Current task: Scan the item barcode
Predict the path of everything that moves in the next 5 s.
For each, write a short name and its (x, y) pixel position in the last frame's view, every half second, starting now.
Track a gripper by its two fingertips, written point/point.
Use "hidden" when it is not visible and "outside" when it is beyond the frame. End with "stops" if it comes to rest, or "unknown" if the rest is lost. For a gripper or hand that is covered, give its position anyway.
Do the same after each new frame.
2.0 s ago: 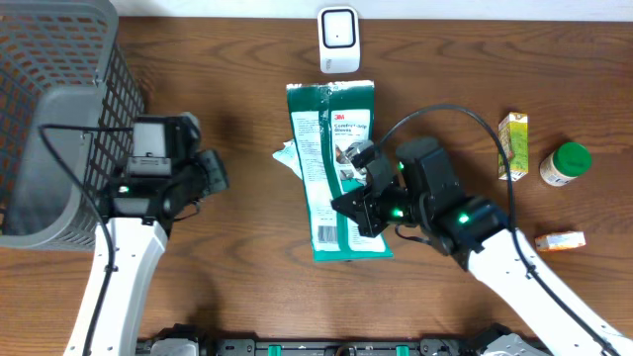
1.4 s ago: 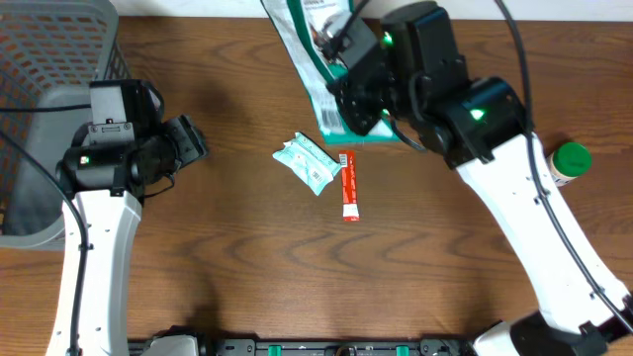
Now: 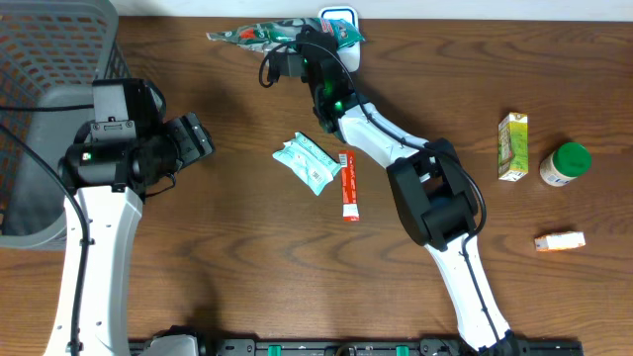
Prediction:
green and white 3M glove package: (287, 35) (288, 26) (302, 29) (326, 23) (365, 63) (406, 114) (448, 165) (456, 175) stops
robot's right gripper: (309, 29)/(309, 29) (311, 21)/(311, 21) (318, 26)/(318, 26) (330, 25)/(330, 25) (414, 99)/(414, 99) (450, 182)/(463, 180) (455, 171)/(504, 166) (470, 171)/(520, 163) stops

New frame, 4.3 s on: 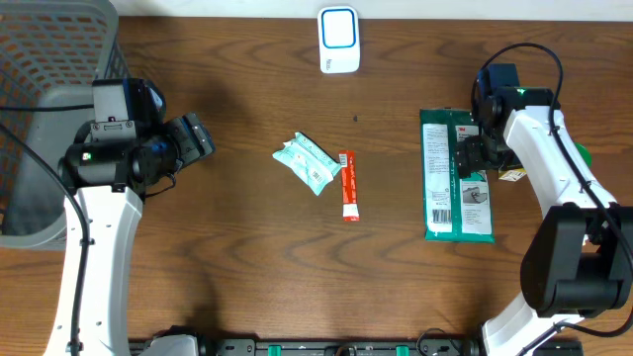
robot's right gripper: (470, 171)/(520, 163) (470, 171)/(520, 163) (470, 171)/(520, 163) (470, 171)/(520, 163) (470, 171)/(520, 163) (463, 157)/(513, 151) (406, 157)/(426, 159) (352, 182)/(371, 180) (347, 189)/(360, 188) (345, 181)/(355, 181) (351, 177)/(360, 177)

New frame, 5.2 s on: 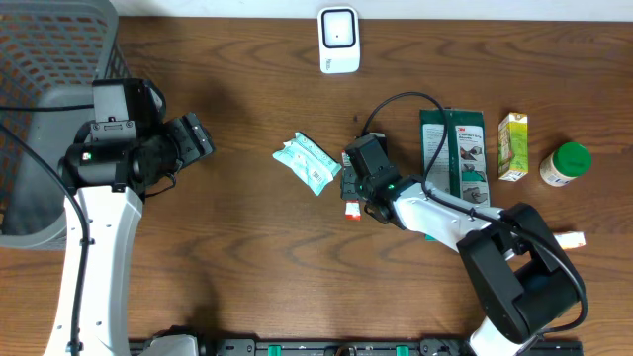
red stick sachet: (351, 184) (356, 186) (356, 186) (354, 185) (354, 185) (353, 183) (351, 180) (351, 180) (353, 181) (363, 161) (376, 129)
robot's left gripper: (170, 155)/(209, 135) (169, 156)/(210, 134) (173, 158)/(218, 135) (186, 161)/(232, 141) (228, 152)/(268, 144) (235, 160)/(274, 151) (235, 159)/(274, 150) (235, 159)/(274, 150) (235, 159)/(274, 150) (238, 160)/(277, 152) (307, 142)/(328, 154)
robot's right gripper: (354, 177)/(354, 177) (369, 161)/(369, 161) (354, 170)/(374, 171) (353, 174)/(353, 174) (371, 143)/(386, 146) (341, 178)/(350, 178) (344, 166)/(360, 166) (347, 172)/(360, 172) (347, 169)/(358, 169) (356, 166)/(356, 166) (373, 115)/(373, 115)

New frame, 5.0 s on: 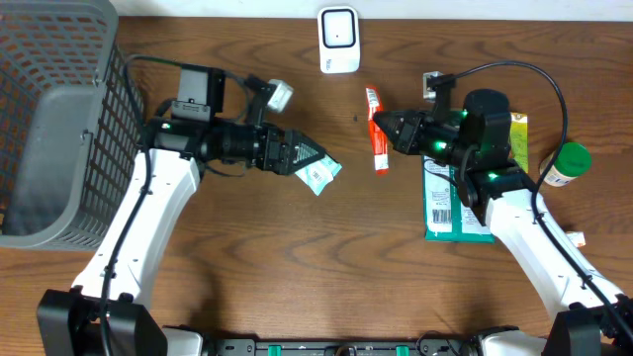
red stick sachet: (377, 130) (368, 123) (360, 117) (355, 122) (349, 120) (343, 125) (350, 126) (357, 127) (362, 116) (364, 97) (363, 100)
robot's left gripper: (303, 142)/(326, 153) (358, 138)/(372, 162) (365, 139)/(378, 160) (368, 142)/(375, 150) (362, 140)/(363, 141) (353, 146)/(354, 147) (358, 155)/(359, 156) (356, 154)/(366, 162) (353, 134)/(369, 146) (367, 128)/(381, 139) (361, 125)/(369, 131)
robot's right gripper: (374, 116)/(374, 116) (357, 110)/(357, 110) (356, 108)/(356, 108) (352, 111)/(352, 111) (351, 113)/(352, 113) (349, 122)/(354, 121) (343, 123)/(349, 120) (345, 120)/(345, 120) (356, 111)/(356, 111) (363, 84)/(363, 84) (363, 85)/(363, 85)

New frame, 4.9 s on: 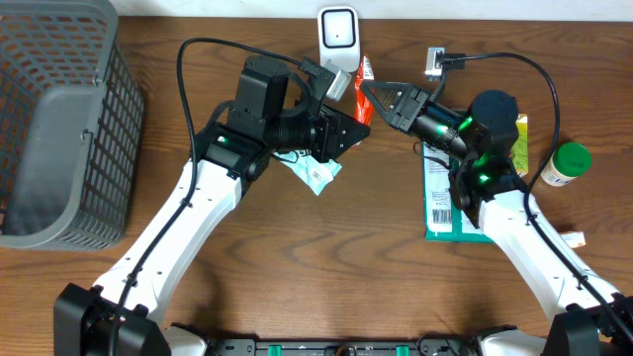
red stick sachet: (363, 100) (360, 100) (357, 101) (357, 101) (332, 105) hidden hidden hidden (353, 14) (346, 19) (347, 22)
robot's left gripper: (360, 124)/(369, 130) (361, 127)/(369, 132) (363, 129)/(367, 131) (363, 131)/(365, 133) (332, 139)/(334, 140) (295, 69)/(298, 70) (307, 30)/(309, 33) (318, 31)/(319, 33) (308, 26)/(309, 29) (305, 40)/(306, 42) (310, 43)/(311, 45)
robot's right gripper: (363, 85)/(363, 85) (364, 84)/(364, 84) (356, 87)/(356, 87) (351, 91)/(358, 93) (384, 99)/(391, 104) (368, 177)/(383, 181) (346, 200)/(390, 200) (368, 235)/(415, 235) (370, 238)/(417, 238) (370, 237)/(417, 237) (374, 227)/(405, 226)

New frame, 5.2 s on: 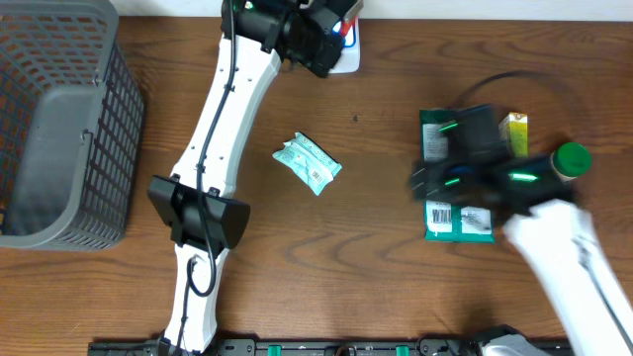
red stick sachet: (347, 24) (471, 133) (509, 154) (493, 168) (493, 168) hidden hidden hidden (493, 168) hidden (493, 168)
small mint-green wipes packet: (308, 163) (308, 163) (308, 163) (308, 163) (308, 163) (308, 163) (311, 164) (323, 173) (338, 186) stops
robot's left gripper: (337, 53)/(339, 55) (457, 159)/(459, 160) (506, 173)/(508, 174) (481, 164)/(517, 176) (358, 111)/(394, 112) (284, 111)/(286, 111) (280, 149)/(282, 149) (310, 145)/(312, 146) (319, 139)/(323, 139) (323, 164)/(326, 164) (317, 175)/(320, 175)
robot's right gripper: (406, 186)/(443, 189) (522, 165)/(566, 193) (517, 166)/(560, 192) (516, 166)/(561, 192) (482, 169)/(527, 181) (374, 160)/(419, 151) (352, 150)/(387, 142) (350, 148)/(380, 142) (376, 158)/(406, 158) (358, 171)/(385, 170) (348, 175)/(373, 175)

